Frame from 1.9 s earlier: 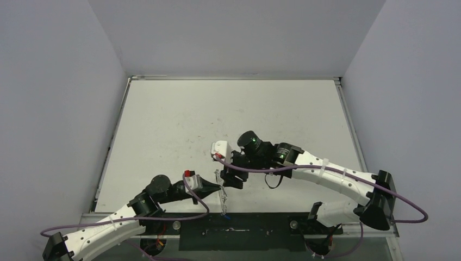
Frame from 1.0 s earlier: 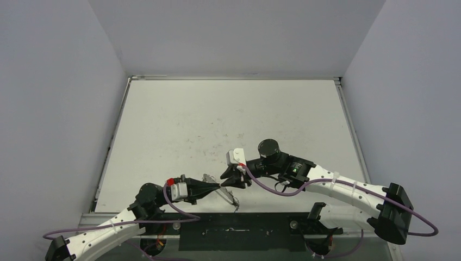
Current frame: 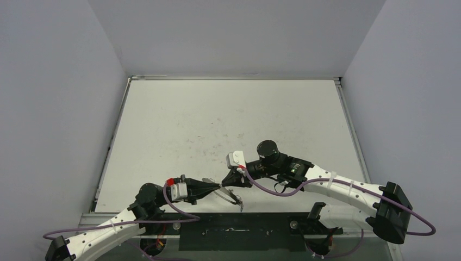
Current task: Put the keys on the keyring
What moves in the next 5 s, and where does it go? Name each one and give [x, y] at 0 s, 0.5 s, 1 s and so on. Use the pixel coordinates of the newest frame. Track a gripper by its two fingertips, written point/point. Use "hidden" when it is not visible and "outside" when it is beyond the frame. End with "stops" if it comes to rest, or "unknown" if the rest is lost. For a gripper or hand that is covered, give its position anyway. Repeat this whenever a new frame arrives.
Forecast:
blue-tagged key: [241, 208] [236, 212] [230, 215] [227, 218] [223, 215] [232, 215] [236, 212] [238, 206] [245, 208] [242, 206] [240, 202]
black-headed key: [238, 198] [234, 198] [231, 198] [228, 197] [225, 199] [228, 197] [230, 195] [231, 193] [233, 191] [233, 192] [231, 188]
robot's left gripper: [220, 184]/[220, 186] [220, 184]/[220, 186] [219, 184]/[220, 186] [218, 181]/[219, 186] [216, 179]/[217, 184] [219, 182]/[220, 184] [219, 185]/[220, 186] [218, 181]/[218, 183] [217, 181]/[218, 183] [217, 180]/[218, 184] [213, 174]/[215, 178]
robot's right gripper: [222, 185]/[222, 183] [222, 187]/[221, 180] [221, 185]/[220, 183] [224, 184]/[224, 182] [221, 183]/[221, 182] [221, 186]/[222, 184] [222, 185]/[223, 173] [224, 188]/[223, 173] [219, 181]/[219, 178] [222, 182]/[222, 180] [221, 177]/[222, 175]

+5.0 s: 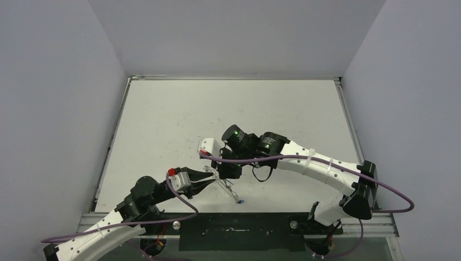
blue-tagged key: [240, 201] [233, 208] [231, 209] [234, 207] [233, 208] [224, 214] [232, 210] [235, 207] [237, 204] [236, 203] [233, 208]

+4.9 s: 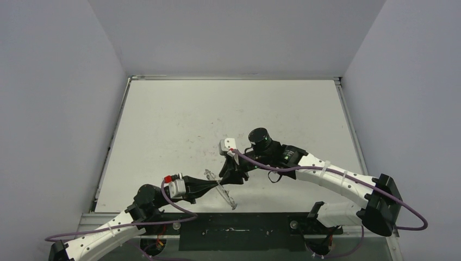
blue-tagged key: [234, 207] [228, 213] [225, 214] [223, 214] [223, 213] [227, 217] [237, 213] [234, 210] [235, 210] [230, 211] [227, 212]
robot's right gripper: [220, 182]/[219, 176] [219, 181]/[219, 180] [219, 185]/[218, 177] [219, 183]/[218, 182] [220, 181]/[220, 180] [222, 184]/[222, 183] [222, 184]/[222, 183] [225, 180]/[227, 170] [224, 183]/[223, 174] stops

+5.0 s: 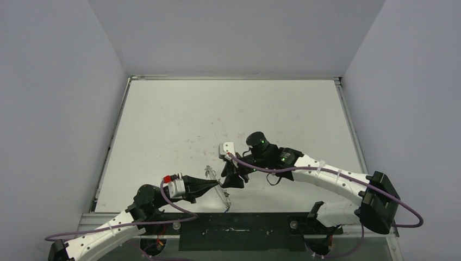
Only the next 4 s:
metal keyring plate: [218, 187] [218, 187] [218, 179] [223, 165] [224, 152] stops
blue-tagged key: [226, 212] [223, 213] [221, 202] [234, 183] [246, 153] stops
black-headed key: [226, 195] [223, 192] hidden hidden [203, 158] stops
robot's left gripper: [217, 180]/[218, 182] [217, 179]/[218, 181] [217, 170]/[218, 171] [226, 150]/[227, 151] [198, 117]/[217, 129] [157, 140]/[179, 143] [151, 142]/[172, 143] [148, 136]/[169, 136] [147, 137]/[168, 136]
robot's right gripper: [222, 186]/[221, 176] [223, 180]/[224, 167] [237, 165]/[250, 146] [250, 154]/[266, 140] [269, 145]/[289, 138] [295, 148]/[318, 148] [303, 137]/[326, 141] [307, 133]/[329, 138] [299, 130]/[320, 134]

